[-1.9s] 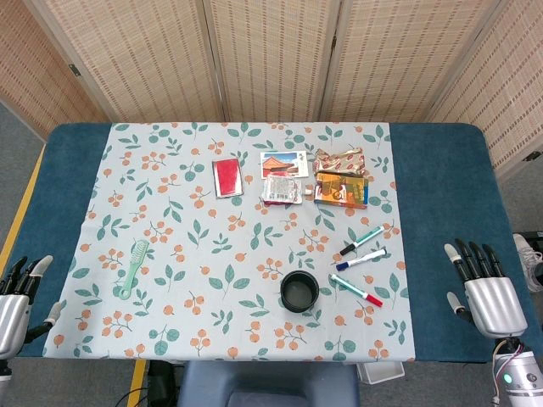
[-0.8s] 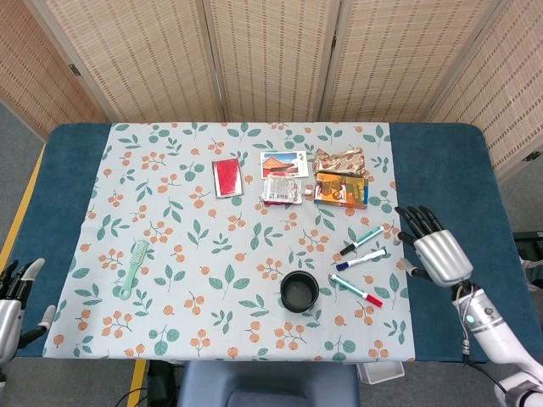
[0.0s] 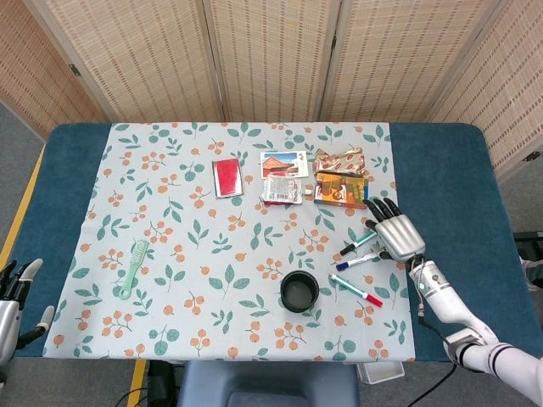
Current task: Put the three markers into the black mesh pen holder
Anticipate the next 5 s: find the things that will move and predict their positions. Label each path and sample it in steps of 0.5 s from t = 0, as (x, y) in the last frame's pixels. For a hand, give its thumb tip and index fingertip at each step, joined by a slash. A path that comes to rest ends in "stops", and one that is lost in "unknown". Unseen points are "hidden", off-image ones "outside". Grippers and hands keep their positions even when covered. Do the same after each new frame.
green marker with black cap: (362, 241) (362, 241) (362, 241) (362, 241) (362, 239) (346, 237) (302, 246) (291, 273) (293, 286) (294, 290) (296, 292)
left robot hand: (51, 308)/(40, 260) (49, 308)/(37, 260) (48, 308)/(36, 260) (48, 307)/(36, 260) (46, 307)/(34, 260) (45, 306)/(32, 259) (38, 304)/(22, 257) (32, 306)/(14, 259) stops
right robot hand: (372, 248)/(367, 231) (359, 249)/(355, 237) (356, 249)/(352, 239) (355, 249)/(352, 240) (355, 246)/(352, 239) (341, 245)/(339, 236) (298, 258)/(295, 246) (287, 281)/(288, 269) (288, 294)/(290, 283) (296, 294)/(298, 277) (336, 276)/(331, 244)

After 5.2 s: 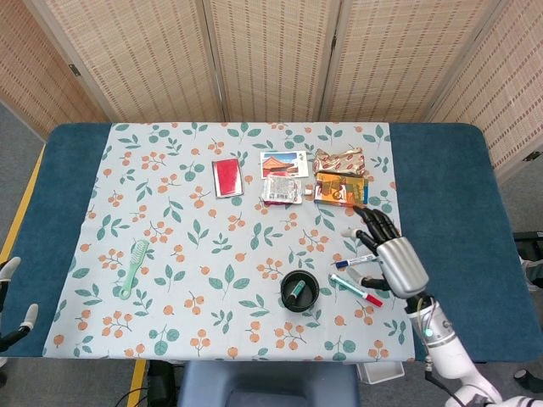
white marker with blue cap: (361, 259) (361, 259) (361, 259) (361, 259) (361, 259) (362, 261) (360, 260) (341, 264) (315, 276) (298, 286) (295, 284)
left robot hand: (35, 305)/(18, 259) (40, 306)/(25, 259) (39, 306)/(24, 259) (39, 306)/(23, 259) (37, 306)/(21, 259) (36, 307)/(20, 260) (37, 307)/(21, 260) (37, 306)/(21, 259) (33, 306)/(15, 259) (27, 307)/(7, 259) (25, 306)/(5, 259)
right robot hand: (349, 270)/(343, 233) (373, 271)/(366, 248) (369, 274)/(363, 259) (359, 272)/(353, 258) (354, 270)/(349, 258) (353, 269)/(349, 260) (351, 265)/(349, 257) (336, 270)/(334, 260) (312, 282)/(312, 272) (295, 292)/(297, 277) (311, 291)/(307, 251)

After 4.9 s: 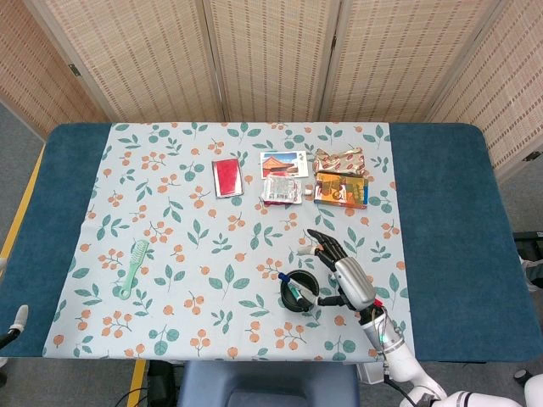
green marker with red cap: (356, 290) (356, 290) (356, 290) (356, 290) (356, 290) (358, 288) (363, 282) (363, 281) (362, 278) (360, 277) (357, 273)
right robot hand: (302, 291)/(299, 252) (368, 289)/(364, 248) (374, 300)/(372, 263) (363, 301)/(362, 270) (359, 300)/(359, 281) (363, 295)/(363, 278) (364, 281)/(364, 265) (353, 286)/(349, 270) (343, 283)/(340, 269) (344, 280)/(342, 268) (342, 274)/(342, 264)

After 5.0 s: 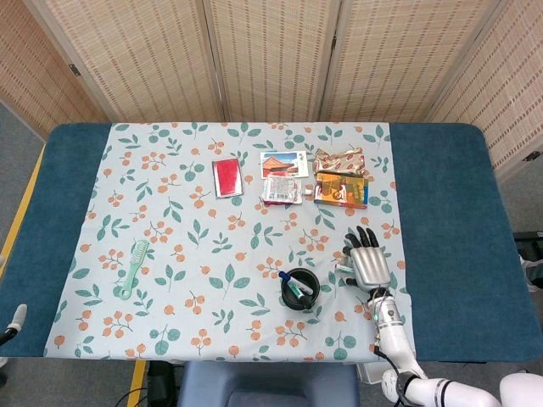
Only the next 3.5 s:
green marker with red cap: (357, 273) (344, 270) (322, 271) (303, 277) (303, 286) (304, 286) (304, 279) (304, 279)
left robot hand: (23, 305)/(2, 258) (24, 306)/(3, 258) (23, 306)/(2, 258) (21, 306)/(0, 259) (20, 306)/(0, 259) (19, 307)/(0, 259) (19, 306)/(0, 259) (31, 307)/(14, 259)
right robot hand: (342, 274)/(342, 264) (333, 273)/(333, 263) (312, 272)/(312, 261) (294, 276)/(295, 265) (296, 286)/(298, 271) (302, 291)/(298, 263) (337, 286)/(333, 224) (446, 283)/(451, 232)

